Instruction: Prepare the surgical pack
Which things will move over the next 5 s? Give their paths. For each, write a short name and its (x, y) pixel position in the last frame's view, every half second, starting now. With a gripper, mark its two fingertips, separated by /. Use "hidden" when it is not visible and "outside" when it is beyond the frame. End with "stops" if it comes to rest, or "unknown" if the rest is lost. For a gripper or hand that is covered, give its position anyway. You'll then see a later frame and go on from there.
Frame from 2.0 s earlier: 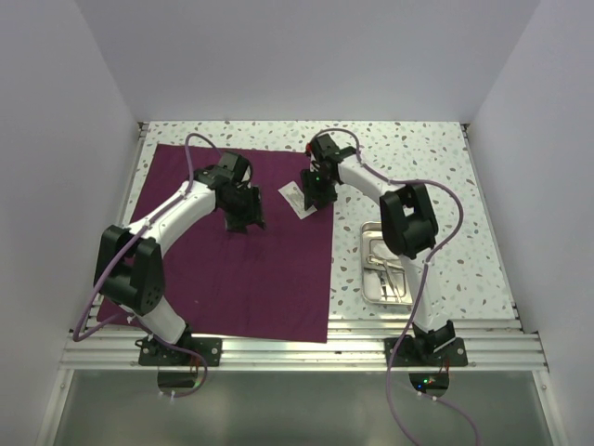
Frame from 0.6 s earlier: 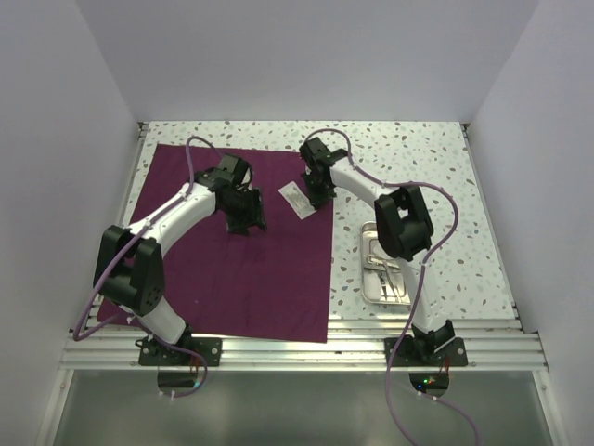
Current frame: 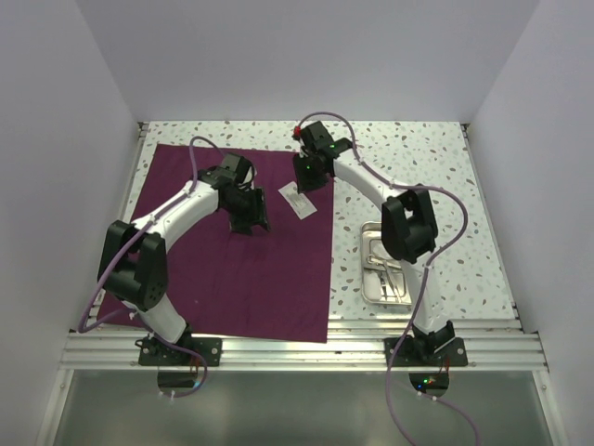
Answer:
robot's left gripper: (253, 233)/(269, 229) (255, 232)/(271, 228) (257, 231)/(272, 227) (256, 233)/(272, 229) (256, 233)/(272, 229) (256, 223)/(272, 217) (256, 225)/(272, 219) (254, 224)/(270, 218) (251, 224)/(266, 218) stops
robot's right gripper: (299, 192)/(306, 190) (291, 192)/(300, 189) (292, 191)/(300, 188) (293, 189)/(295, 188) (294, 189)/(294, 188) (291, 185)/(292, 184) (280, 192)/(304, 185) (281, 208)/(303, 197) (286, 208)/(306, 198) (289, 206)/(301, 200) (291, 204)/(301, 199)

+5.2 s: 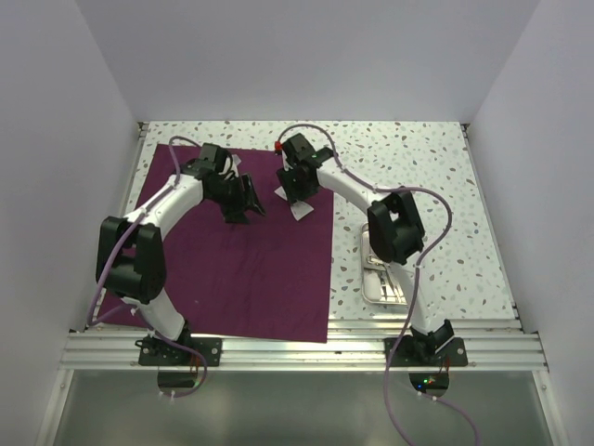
white flat packet: (294, 203) (291, 211) (286, 221) (282, 234) (289, 243) (313, 241) (381, 252) (381, 259) (382, 267) (376, 265) (362, 243)
steel instrument tray: (391, 264) (391, 264) (391, 264) (391, 264) (391, 264) (391, 264) (391, 264) (391, 264) (391, 264) (385, 257) (370, 235)
purple cloth: (229, 244) (229, 244) (229, 244) (229, 244) (229, 244) (229, 244) (230, 244) (233, 242) (237, 239) (245, 234) (254, 229)
robot's left gripper: (250, 221)/(265, 214) (264, 209)/(276, 198) (281, 202)/(286, 196) (280, 217)/(280, 217) (288, 222)/(288, 222) (271, 204)/(286, 202) (238, 225)/(257, 222) (236, 236)/(253, 233) (250, 235)/(264, 233) (272, 221)/(285, 220) (283, 213)/(299, 212)
robot's right gripper: (291, 203)/(301, 199) (293, 212)/(302, 209) (285, 217)/(295, 213) (287, 233)/(306, 224) (289, 256)/(300, 252) (315, 249)/(316, 249) (383, 265)/(384, 265) (379, 260)/(405, 264) (407, 250)/(425, 252) (411, 256)/(414, 256) (412, 245)/(413, 246)

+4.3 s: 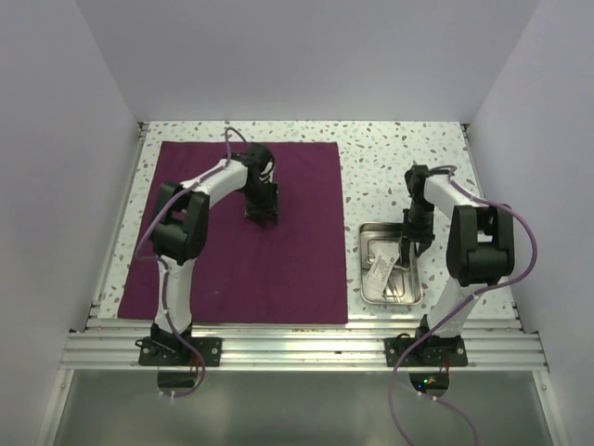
white flat packet: (381, 271) (366, 250) (352, 228) (286, 217) (250, 228) (247, 230) (247, 230) (247, 230) (254, 225) (264, 221) (265, 221)
steel instrument tray: (390, 264) (375, 242) (360, 220) (301, 208) (269, 220) (266, 222) (266, 223) (266, 223) (274, 221) (283, 222) (284, 223)
purple cloth: (242, 236) (251, 231) (261, 225) (263, 224) (263, 224) (263, 224) (263, 224) (263, 224) (276, 222) (290, 222) (291, 222)
robot's left gripper: (264, 224)/(278, 223) (284, 214)/(297, 213) (258, 192)/(279, 190) (202, 195)/(226, 187) (194, 212)/(219, 205) (196, 215)/(221, 208) (195, 216)/(203, 213) (204, 247)/(204, 247) (213, 232)/(213, 232) (219, 211)/(230, 209) (204, 204)/(221, 199)
robot's right gripper: (408, 254)/(417, 255) (410, 253)/(411, 254) (403, 215)/(405, 215) (328, 216)/(329, 216) (294, 227)/(295, 228) (290, 229)/(294, 232) (299, 200)/(317, 209) (315, 184)/(315, 184) (348, 212)/(349, 212) (372, 247)/(372, 247) (343, 200)/(364, 203)

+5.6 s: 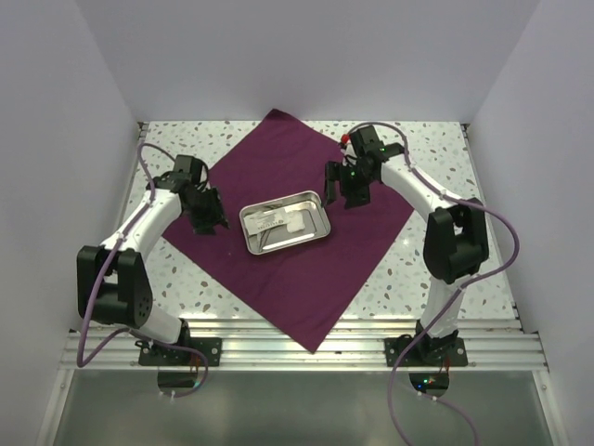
robot's left gripper: (216, 232)/(229, 227) (223, 228)/(235, 225) (216, 219)/(229, 216) (217, 211)/(231, 208) (216, 203)/(231, 200) (211, 209)/(226, 204) (210, 210)/(227, 204) (212, 209)/(229, 204) (212, 218)/(229, 213) (212, 224)/(229, 219) (213, 224)/(229, 219)
robot's right gripper: (322, 206)/(344, 208) (317, 215)/(337, 214) (324, 215)/(335, 214) (324, 214)/(328, 214) (326, 217)/(328, 217) (327, 215)/(329, 215) (319, 213)/(345, 209) (323, 298)/(337, 286) (310, 353)/(318, 340) (308, 352)/(315, 341) (311, 346)/(314, 341)

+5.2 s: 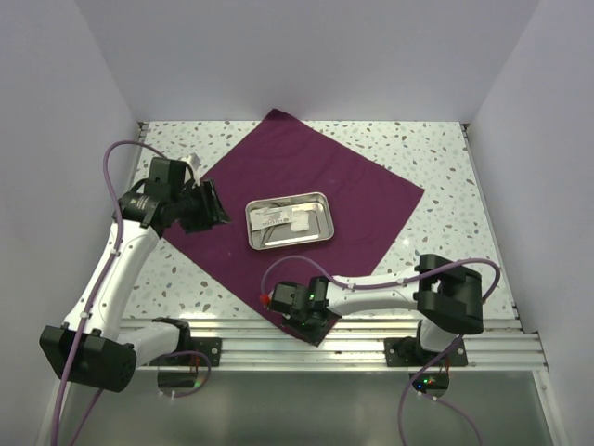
purple cloth: (291, 222) (290, 212) (285, 198) (286, 196) stops
robot's left gripper: (213, 225)/(229, 220) (209, 221)/(226, 215) (209, 220)/(226, 214) (208, 222)/(226, 216) (210, 223)/(227, 217) (210, 223)/(227, 217) (210, 223)/(227, 218) (210, 225)/(228, 219) (213, 229)/(229, 223) (227, 228)/(231, 227) (231, 230)/(231, 230)
robot's right gripper: (313, 342)/(314, 340) (295, 275)/(295, 274) (275, 186)/(275, 186) (280, 167)/(280, 167) (285, 171)/(286, 171) (286, 177)/(286, 177) (289, 177)/(290, 177) (289, 176)/(290, 176) (287, 176)/(296, 173) (290, 161)/(307, 158) (343, 168)/(343, 168)

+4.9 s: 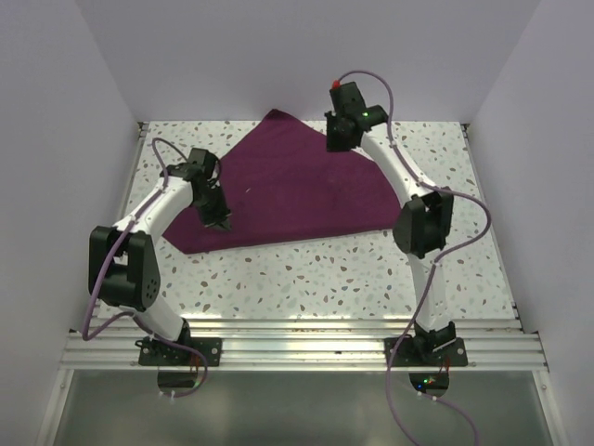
robot's left gripper: (230, 229)/(230, 229) (232, 229)/(232, 229) (230, 227)/(230, 227) (232, 240)/(232, 240) (233, 240)/(233, 240) (235, 232)/(235, 232) (236, 240)/(236, 240) (219, 241)/(219, 241) (204, 251)/(204, 251) (178, 227)/(187, 224) (139, 230)/(160, 216)
robot's right gripper: (328, 150)/(331, 150) (366, 206)/(366, 206) (374, 204)/(374, 204) (362, 219)/(362, 219) (352, 226)/(353, 226) (354, 217)/(355, 217) (360, 231)/(360, 231) (371, 224)/(371, 224) (381, 228)/(381, 228) (393, 201)/(396, 202) (349, 188)/(363, 193)

